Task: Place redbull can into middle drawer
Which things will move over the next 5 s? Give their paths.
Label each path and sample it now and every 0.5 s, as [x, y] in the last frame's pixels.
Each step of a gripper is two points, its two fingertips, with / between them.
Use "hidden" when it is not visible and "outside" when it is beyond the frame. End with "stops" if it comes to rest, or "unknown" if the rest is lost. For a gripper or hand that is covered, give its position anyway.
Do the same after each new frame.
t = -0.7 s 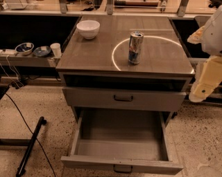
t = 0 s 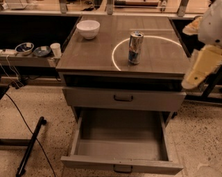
blue and silver Red Bull can: [136, 48] [136, 48] [136, 48] [136, 48] [136, 48] [136, 48] [139, 49] [144, 51] [148, 52] [149, 82] [152, 100]
white gripper with yellow fingers: [186, 85]/[184, 31] [165, 67]/[170, 24] [145, 49]/[156, 16] [136, 47]/[152, 20] [125, 43]/[142, 25] [128, 40]/[136, 32] [132, 41]/[137, 34] [137, 42]/[141, 35] [143, 44]/[146, 35] [146, 75]/[147, 67] [148, 94]/[149, 87]

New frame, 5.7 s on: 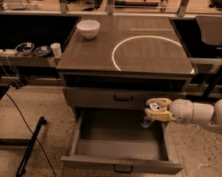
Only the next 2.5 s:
blue and silver Red Bull can: [150, 115] [145, 124] [143, 131] [139, 136] [137, 138] [136, 139]
white gripper with yellow fingers: [146, 111]/[147, 103] [141, 122]/[141, 113] [138, 130]/[138, 121] [134, 136]/[134, 127] [131, 138]/[132, 129] [130, 139]/[131, 130]

